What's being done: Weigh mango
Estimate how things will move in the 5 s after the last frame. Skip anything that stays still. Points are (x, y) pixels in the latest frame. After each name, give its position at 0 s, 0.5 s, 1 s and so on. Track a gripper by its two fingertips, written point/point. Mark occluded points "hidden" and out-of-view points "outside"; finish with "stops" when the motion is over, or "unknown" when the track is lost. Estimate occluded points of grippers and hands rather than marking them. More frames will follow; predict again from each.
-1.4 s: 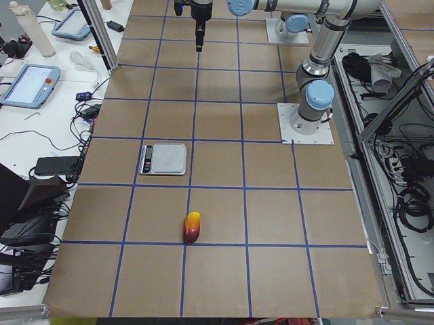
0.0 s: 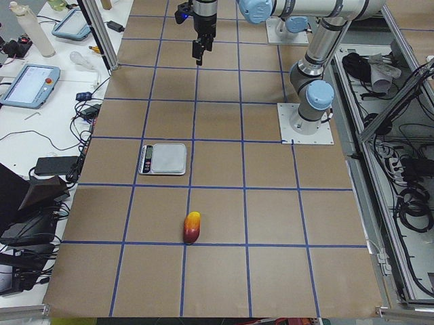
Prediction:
red and yellow mango: (192, 227) (192, 227) (192, 227) (192, 227) (192, 227) (192, 227) (192, 227) (192, 227) (192, 226) (183, 202) (173, 175)
robot's left gripper: (199, 66)/(209, 53) (199, 98)/(215, 85) (194, 146)/(216, 135) (185, 185)/(210, 178) (177, 217)/(202, 214) (178, 227)/(200, 226) (183, 227)/(204, 227) (183, 230)/(204, 230) (186, 229)/(201, 229) (174, 208)/(190, 209) (164, 174)/(179, 175)

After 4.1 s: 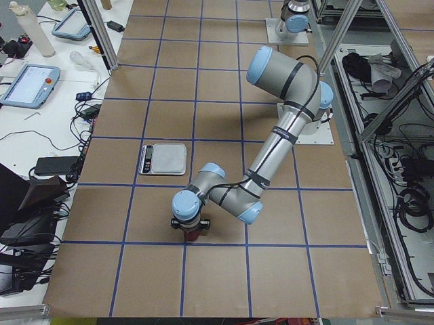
red and yellow mango: (192, 225) (182, 199) (172, 172) (165, 155) stops
robot's left gripper: (185, 228)/(200, 228) (172, 204)/(188, 205) (164, 172)/(179, 173) (160, 159)/(174, 159) (160, 159)/(174, 159) (158, 157)/(174, 157) (158, 148)/(178, 148) (175, 129)/(197, 125) (198, 105)/(218, 95) (202, 89)/(215, 74) (203, 60)/(210, 46)

